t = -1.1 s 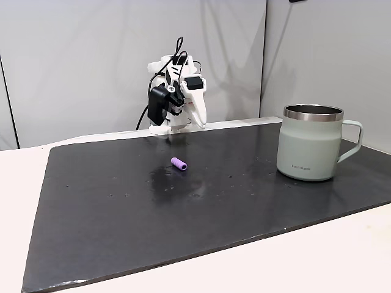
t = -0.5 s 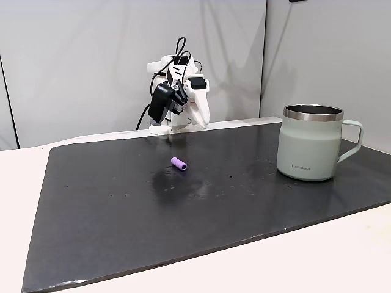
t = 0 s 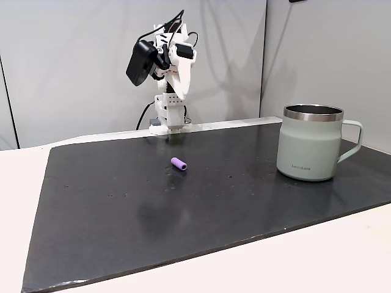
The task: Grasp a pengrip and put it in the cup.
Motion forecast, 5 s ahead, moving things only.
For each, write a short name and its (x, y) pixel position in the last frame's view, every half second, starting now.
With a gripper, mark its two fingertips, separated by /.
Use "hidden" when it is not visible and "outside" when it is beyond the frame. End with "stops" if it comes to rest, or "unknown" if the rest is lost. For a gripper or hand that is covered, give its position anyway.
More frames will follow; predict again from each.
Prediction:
purple pen grip: (179, 164) (179, 164) (179, 164) (179, 164) (179, 164) hidden (191, 140) (237, 117) (284, 94) hidden hidden
white robot gripper: (181, 100)/(184, 98) (175, 103)/(180, 104) (170, 129)/(183, 131) (168, 146)/(194, 147) (172, 161)/(193, 162) (174, 160)/(188, 161) (185, 143)/(198, 143) (232, 121)/(243, 118) (278, 98)/(289, 93) (302, 98)/(320, 86) (315, 103)/(342, 85)

